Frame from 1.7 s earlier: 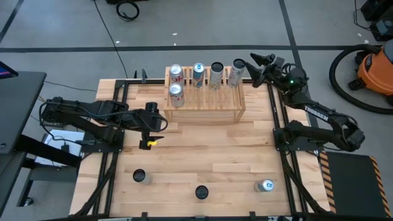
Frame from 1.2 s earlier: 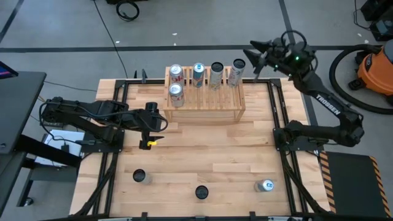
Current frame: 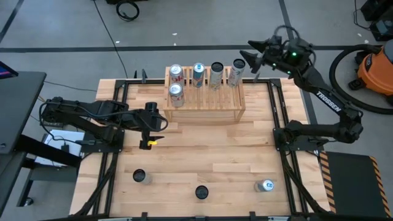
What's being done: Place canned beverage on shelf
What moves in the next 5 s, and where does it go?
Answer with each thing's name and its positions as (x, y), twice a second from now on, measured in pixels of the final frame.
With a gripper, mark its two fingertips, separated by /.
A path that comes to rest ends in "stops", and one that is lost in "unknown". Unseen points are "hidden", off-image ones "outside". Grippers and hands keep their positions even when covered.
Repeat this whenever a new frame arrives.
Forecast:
robot's right gripper: (240, 51)/(248, 42) (236, 58)/(247, 51) (233, 65)/(245, 58) (233, 67)/(244, 60) (234, 68)/(241, 63) (233, 71)/(238, 64) (235, 71)/(238, 63) (236, 71)/(238, 63) (236, 71)/(238, 62) (235, 72)/(238, 62) (236, 71)/(239, 59)

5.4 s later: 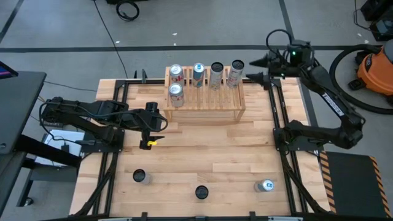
robot's right gripper: (245, 75)/(248, 64) (256, 106)/(256, 97) (258, 119)/(254, 109) (246, 130)/(236, 113) (223, 146)/(219, 127) (236, 168)/(234, 151) (246, 179)/(247, 164) (255, 190)/(259, 176) (263, 193)/(270, 180) (264, 195)/(271, 182) (265, 190)/(272, 178)

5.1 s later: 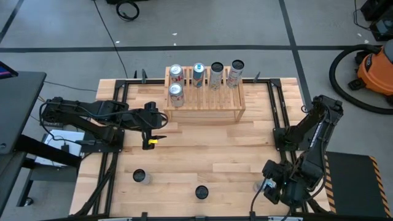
slim blue and silver can: (264, 186) (263, 187) (263, 187) (263, 187) (263, 187) (263, 187) (262, 188) (262, 188) (257, 187) (237, 166) (220, 134)
robot's right gripper: (264, 190)/(272, 178) (264, 195)/(272, 183) (265, 192)/(274, 179) (264, 192)/(273, 180) (264, 192)/(272, 180) (262, 194)/(271, 182) (262, 193)/(271, 182) (263, 192)/(270, 184) (260, 192)/(266, 185) (238, 170)/(245, 161) (222, 138)/(227, 129)

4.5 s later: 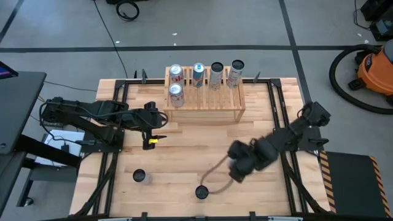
slim blue and silver can: (235, 164) (219, 132) (207, 105) (203, 93) (202, 94) (202, 93) (202, 93) (202, 92) (202, 92) (199, 94) (197, 94)
robot's left gripper: (166, 120)/(167, 136) (166, 121)/(167, 136) (168, 120)/(169, 136) (169, 120)/(170, 136) (170, 111)/(172, 127) (169, 104)/(172, 119) stops
robot's right gripper: (237, 168)/(243, 159) (222, 136)/(226, 127) (211, 108)/(215, 99) (207, 96)/(210, 87) (206, 98)/(209, 89) (206, 97)/(208, 87) (207, 95)/(209, 86) (206, 95)/(207, 85) (206, 94)/(207, 84) (201, 98)/(202, 87) (198, 98)/(199, 87)

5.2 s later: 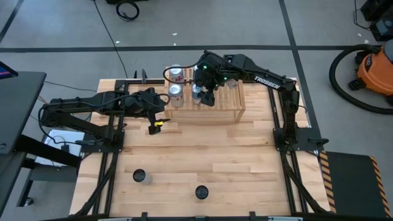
robot's left gripper: (167, 104)/(170, 119) (167, 104)/(170, 119) (167, 104)/(170, 119) (167, 104)/(170, 119) (167, 104)/(170, 119) (167, 104)/(170, 119) (166, 105)/(169, 120) (166, 107)/(169, 122) (166, 112)/(167, 126) stops
robot's right gripper: (198, 98)/(199, 87) (198, 97)/(200, 87) (198, 98)/(199, 87) (198, 98)/(200, 86) (197, 96)/(200, 84) (199, 93)/(202, 80) (204, 95)/(206, 81) (214, 121)/(214, 106) (216, 143)/(217, 128) (212, 168)/(211, 151) (207, 186)/(202, 167)

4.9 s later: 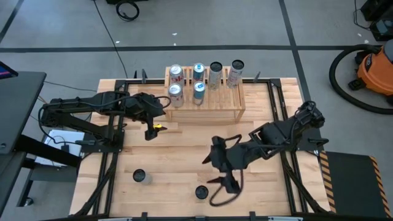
robot's right gripper: (208, 183)/(204, 164) (204, 196)/(198, 177) (206, 208)/(200, 190) (211, 206)/(207, 189) (208, 200)/(208, 183) (206, 198)/(206, 182) (206, 203)/(205, 186) (203, 199)/(202, 182) (204, 200)/(203, 183) (200, 203)/(200, 187) (196, 204)/(197, 189)

